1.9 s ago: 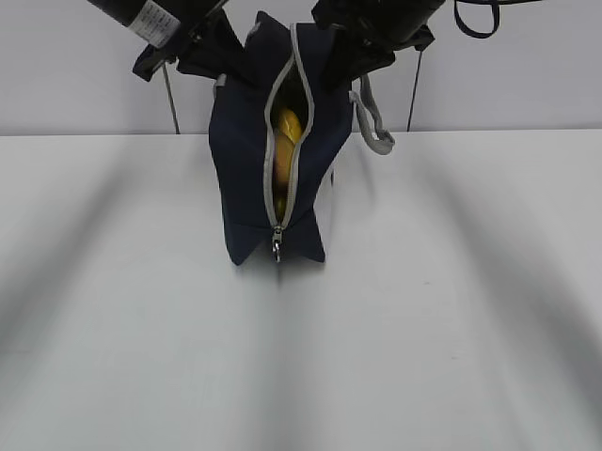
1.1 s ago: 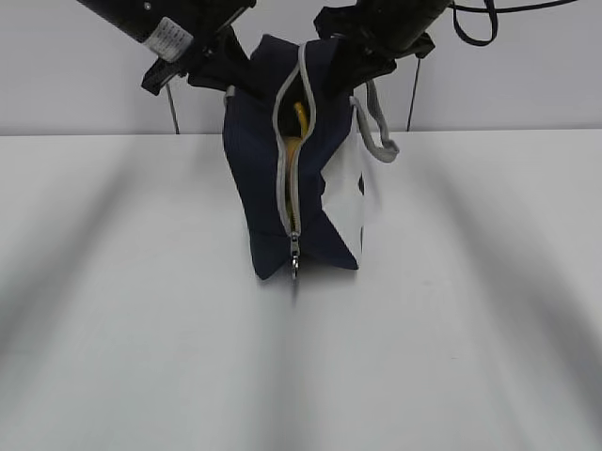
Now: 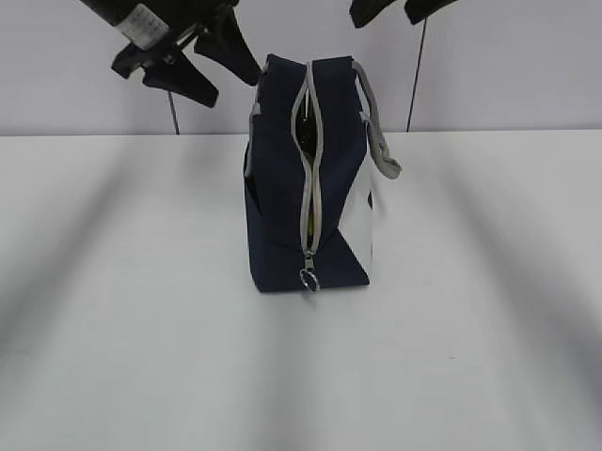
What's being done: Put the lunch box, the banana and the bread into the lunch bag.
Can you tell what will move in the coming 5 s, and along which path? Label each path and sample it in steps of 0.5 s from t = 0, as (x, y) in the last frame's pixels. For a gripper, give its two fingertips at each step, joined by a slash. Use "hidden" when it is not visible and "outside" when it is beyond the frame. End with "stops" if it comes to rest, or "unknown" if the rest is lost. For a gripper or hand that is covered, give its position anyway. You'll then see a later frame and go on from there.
robot's left gripper: (219, 97)/(251, 79) outside (104, 37)/(143, 21) (52, 100)/(92, 87) (56, 182)/(93, 176) (69, 189)/(106, 184) (74, 180)/(109, 174) (89, 191)/(122, 187) (91, 188)/(123, 185) (90, 187)/(123, 185) (89, 195)/(122, 192)
robot's right gripper: (361, 17)/(407, 12) (415, 22)/(473, 11) (503, 92)/(563, 75) (539, 187)/(598, 164) (545, 266)/(600, 240) (520, 242)/(577, 218) (504, 233)/(560, 212) (417, 256)/(460, 222) (357, 304)/(391, 272) (320, 321)/(342, 295) (314, 302)/(331, 283)

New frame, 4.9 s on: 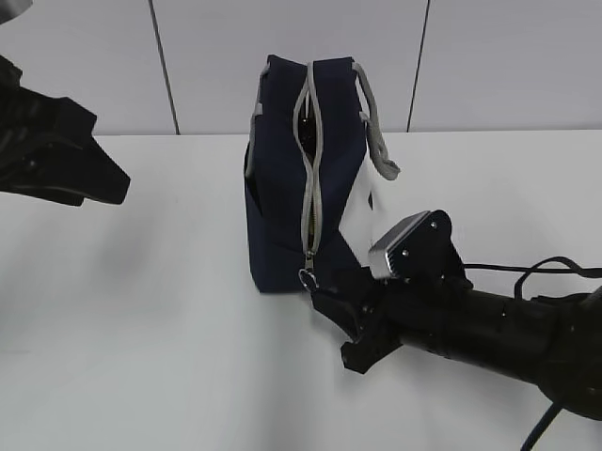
robot's left gripper: (89, 193)/(122, 190) (88, 196)/(121, 194) (88, 197)/(121, 195) (88, 197)/(121, 194) (88, 197)/(121, 194) (88, 197)/(121, 194) (88, 197)/(121, 195) (88, 197)/(121, 195) (101, 197)/(133, 194) stops
robot's right gripper: (316, 301)/(334, 282) (308, 299)/(324, 280) (307, 294)/(321, 278) (307, 291)/(317, 279) (309, 287)/(314, 281) (309, 291)/(309, 291) (308, 275)/(308, 275) (314, 292)/(314, 292) (311, 269)/(311, 269) (301, 239)/(301, 239) (270, 219)/(270, 219)

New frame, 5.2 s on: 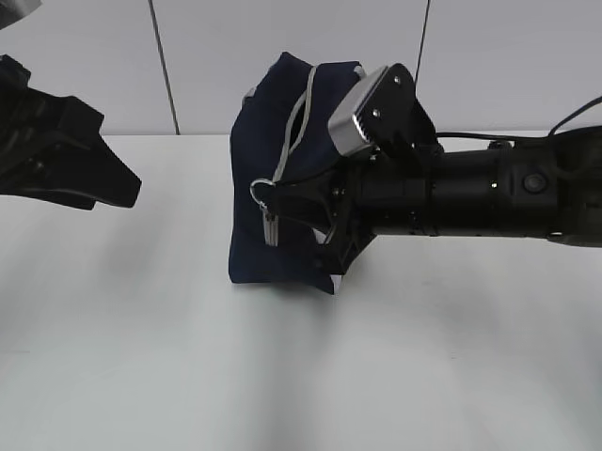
robot's left gripper: (101, 196)/(133, 193) (102, 190)/(134, 187) (103, 189)/(134, 187) (117, 195)/(148, 193) (144, 188)/(173, 186) (149, 177)/(177, 177) (157, 162)/(184, 162) (186, 140)/(215, 140) (198, 144)/(232, 141) (219, 148)/(250, 146) (230, 145)/(255, 142)
robot's right gripper: (266, 202)/(266, 202) (271, 167)/(271, 167) (276, 138)/(276, 138) (289, 103)/(289, 103) (301, 72)/(301, 72) (311, 56)/(311, 56) (316, 62)/(316, 62) stops

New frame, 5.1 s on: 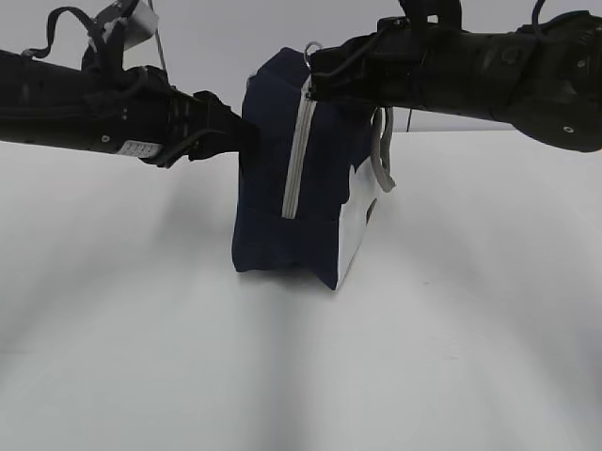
navy and white lunch bag: (304, 167) (304, 167) (304, 167) (303, 168) (303, 169) (304, 168) (304, 168) (303, 171) (302, 173) (301, 176) (299, 180)
robot's left gripper: (231, 141)/(256, 138) (237, 139)/(264, 134) (251, 134)/(273, 129) (259, 138)/(268, 136) (263, 138)/(263, 138) (266, 139)/(267, 139) (267, 145)/(267, 145) (269, 150)/(270, 150) (272, 159)/(272, 159) (273, 168)/(273, 168) (273, 188)/(273, 188)
robot's right gripper: (318, 62)/(318, 62) (318, 62)/(318, 62) (318, 63)/(318, 63) (318, 63)/(318, 63) (313, 55)/(313, 55) (316, 22)/(316, 22) (321, 11)/(321, 11) (313, 11)/(313, 11) (336, 18)/(336, 18) (317, 22)/(317, 22) (306, 18)/(306, 18)

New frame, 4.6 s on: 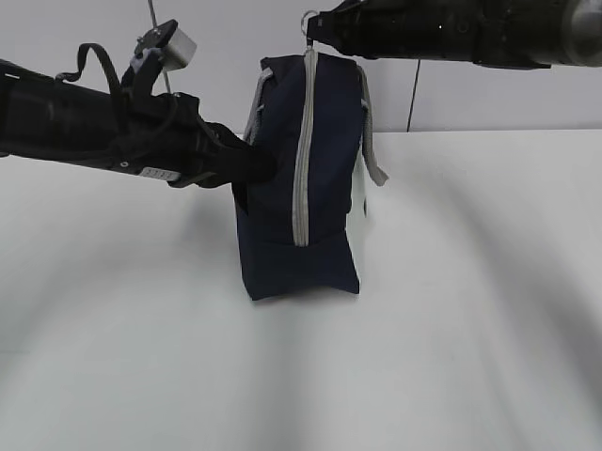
navy and white lunch bag: (301, 177) (298, 181) (292, 189) (288, 193) stops
robot's left gripper: (273, 170)/(273, 170) (273, 191)/(273, 191) (252, 188)/(252, 188) (245, 192)/(245, 192) (244, 188)/(247, 188) (241, 188)/(242, 188) (239, 193)/(239, 193) (237, 197)/(238, 197) (237, 200)/(237, 200) (215, 110)/(230, 109) (205, 29)/(226, 15)
robot's right gripper: (314, 27)/(314, 27) (307, 19)/(307, 19) (304, 42)/(304, 42) (299, 56)/(299, 56) (296, 30)/(296, 30) (302, 26)/(302, 26) (305, 37)/(305, 37) (308, 48)/(308, 48) (309, 60)/(309, 60) (309, 49)/(309, 49) (307, 51)/(307, 51)

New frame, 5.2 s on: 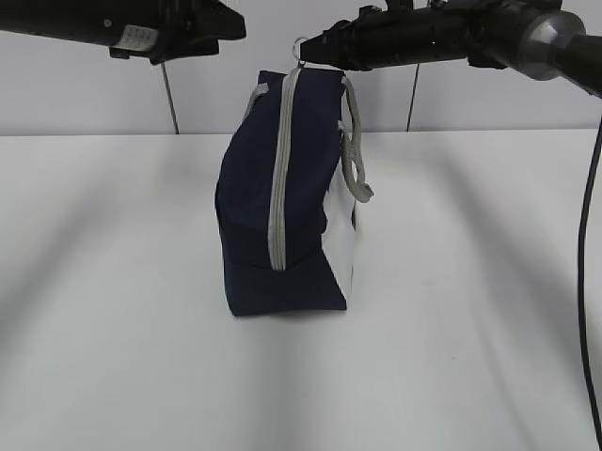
robot's left gripper: (224, 47)/(245, 34) (258, 84)/(279, 71) (259, 91)/(279, 79) (278, 96)/(281, 95) (278, 84)/(279, 83) (278, 80)/(279, 80) (270, 81)/(270, 81) stops
robot's right gripper: (307, 51)/(307, 51) (307, 51)/(307, 51) (306, 52)/(306, 52) (306, 52)/(306, 52) (306, 52)/(306, 52) (306, 51)/(306, 51) (304, 75)/(304, 75) (304, 90)/(304, 90) (303, 92)/(303, 92) (319, 71)/(319, 71) (319, 82)/(319, 82)

